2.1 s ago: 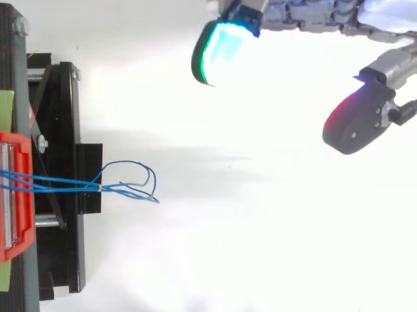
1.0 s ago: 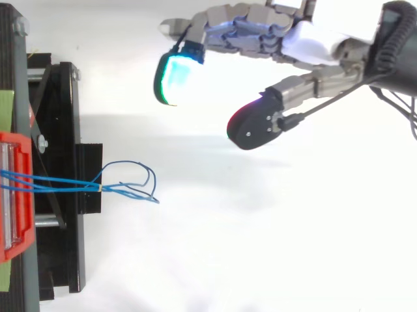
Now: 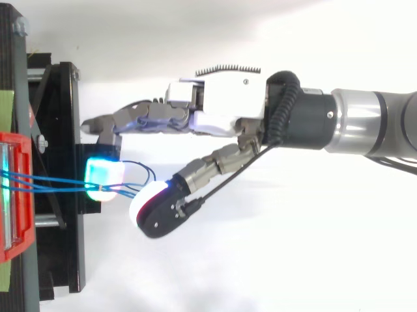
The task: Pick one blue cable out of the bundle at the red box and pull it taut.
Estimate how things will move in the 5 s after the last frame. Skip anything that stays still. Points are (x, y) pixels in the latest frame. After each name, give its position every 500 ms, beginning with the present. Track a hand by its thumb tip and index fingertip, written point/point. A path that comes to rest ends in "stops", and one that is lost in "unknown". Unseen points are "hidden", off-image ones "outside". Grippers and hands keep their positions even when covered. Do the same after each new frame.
blue cable with pale band: (91, 183) (91, 183) (91, 183) (91, 183) (93, 185) (95, 186) (96, 187) (101, 182) (110, 178) (116, 176) (118, 177)
blue cable: (86, 185) (86, 185) (86, 185) (86, 185) (87, 186) (89, 188) (91, 189) (96, 185) (104, 183) (110, 181) (111, 181)
blue cable: (85, 190) (85, 190) (85, 190) (85, 190) (86, 191) (88, 192) (88, 194) (91, 190) (96, 186) (100, 184) (102, 184)
five-fingered robot hand: (141, 227)/(100, 198) (132, 230)/(92, 201) (123, 234)/(83, 203) (116, 222)/(82, 201) (114, 219)/(90, 206) (113, 223)/(90, 208) (112, 227)/(88, 209) (131, 221)/(113, 202) (146, 220)/(126, 197) (156, 220)/(135, 195) (157, 221)/(136, 195)

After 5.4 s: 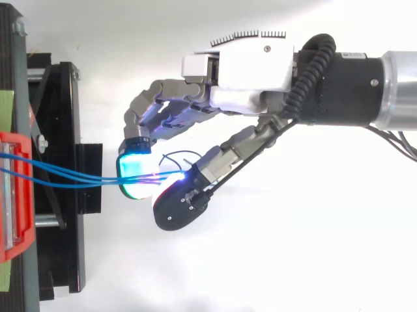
blue cable with pale band: (119, 178) (120, 179) (121, 179) (123, 180) (125, 181) (126, 180) (128, 180) (131, 182) stops
blue cable: (113, 181) (117, 180) (119, 181) (119, 183) (119, 184) (119, 185) (119, 185) (120, 186) (120, 193) stops
blue cable: (103, 184) (106, 182) (102, 187) (93, 196) (84, 205) (80, 206) (78, 205) stops
five-fingered robot hand: (158, 221)/(137, 196) (146, 215)/(138, 198) (142, 212)/(138, 199) (142, 213)/(137, 199) (142, 213)/(136, 199) (149, 221)/(136, 200) (154, 227)/(137, 200) (145, 218)/(138, 201) (146, 220)/(139, 202) (147, 222)/(137, 203) (144, 221)/(136, 204)

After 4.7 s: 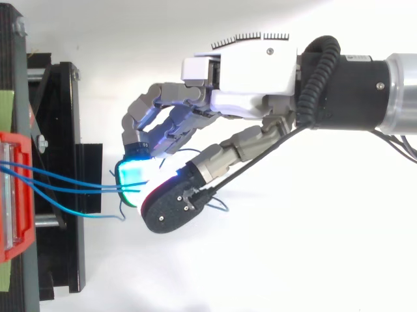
blue cable with pale band: (129, 185) (131, 184) (129, 184) (128, 183) (128, 184) (128, 185) (131, 185) (133, 185) (135, 184) (147, 181) (158, 178)
blue cable: (120, 191) (119, 192) (118, 197) (119, 198) (102, 201) (81, 203) (85, 200) stops
five-fingered robot hand: (146, 222)/(136, 203) (143, 221)/(136, 204) (151, 230)/(135, 204) (144, 221)/(136, 205) (152, 230)/(136, 205) (147, 222)/(135, 205) (131, 204)/(134, 206) (126, 205)/(132, 206) (128, 207)/(133, 204) (154, 204)/(158, 199) (175, 201)/(178, 193)

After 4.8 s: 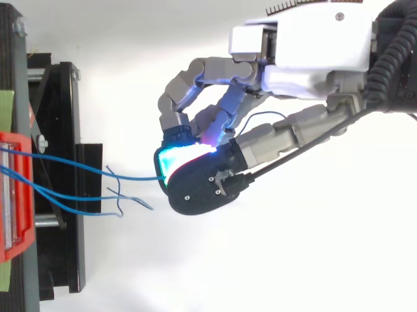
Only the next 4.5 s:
five-fingered robot hand: (172, 202)/(175, 194) (180, 198)/(183, 192) (187, 197)/(188, 192) stops

